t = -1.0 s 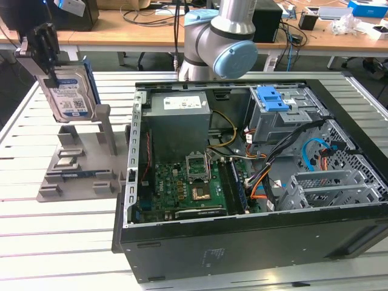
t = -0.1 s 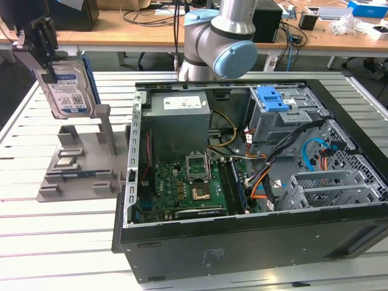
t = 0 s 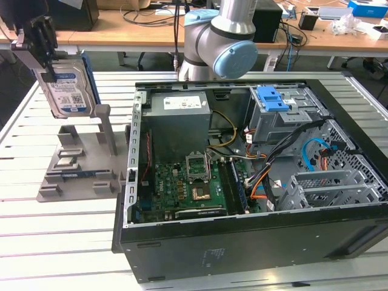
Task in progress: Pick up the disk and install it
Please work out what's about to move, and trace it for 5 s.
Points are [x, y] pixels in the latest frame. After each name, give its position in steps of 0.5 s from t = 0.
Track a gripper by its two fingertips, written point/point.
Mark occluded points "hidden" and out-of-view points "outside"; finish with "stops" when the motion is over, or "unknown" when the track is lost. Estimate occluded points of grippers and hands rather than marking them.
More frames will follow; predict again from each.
hard disk in blue caddy: [70, 87] [68, 85] [67, 81] [65, 76] [63, 70] [61, 65] [59, 59] [57, 53] [54, 47] [52, 41] [50, 34]
gripper: [55, 75]/[52, 82] [54, 72]/[51, 80] [53, 68]/[49, 75] [50, 62]/[46, 69] [48, 57]/[44, 64] [46, 51]/[41, 58] [43, 46]/[39, 52] [41, 39]/[36, 46] [38, 32]/[33, 39] [36, 27]/[30, 33] [33, 19]/[27, 26]

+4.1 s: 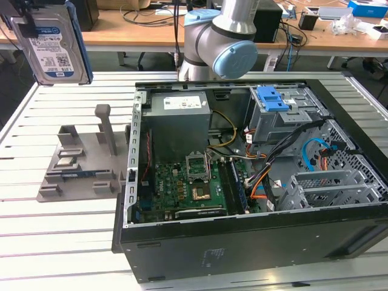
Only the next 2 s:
hard disk in blue caddy: [54, 46] [52, 40] [49, 33] [47, 27] [44, 20]
gripper: [37, 31]/[32, 38] [35, 25]/[30, 31] [32, 18]/[27, 24] [29, 10]/[23, 16] [25, 1]/[19, 7]

